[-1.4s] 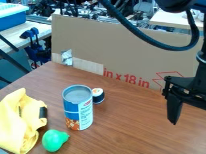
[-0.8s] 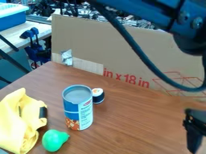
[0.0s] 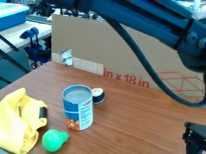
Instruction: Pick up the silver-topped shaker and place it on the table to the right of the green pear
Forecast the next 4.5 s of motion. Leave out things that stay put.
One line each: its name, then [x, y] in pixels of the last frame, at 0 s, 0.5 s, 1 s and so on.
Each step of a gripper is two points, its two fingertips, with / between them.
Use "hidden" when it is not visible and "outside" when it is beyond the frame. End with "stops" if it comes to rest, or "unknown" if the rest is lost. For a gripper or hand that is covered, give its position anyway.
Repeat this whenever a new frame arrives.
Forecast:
silver-topped white shaker: hidden hidden hidden hidden hidden hidden [106, 148] [107, 150] [107, 152] [108, 153]
black robot gripper: outside outside outside outside outside outside [95, 145]/[121, 152] [100, 138]/[128, 146] [105, 130]/[135, 140] [109, 124]/[140, 135]

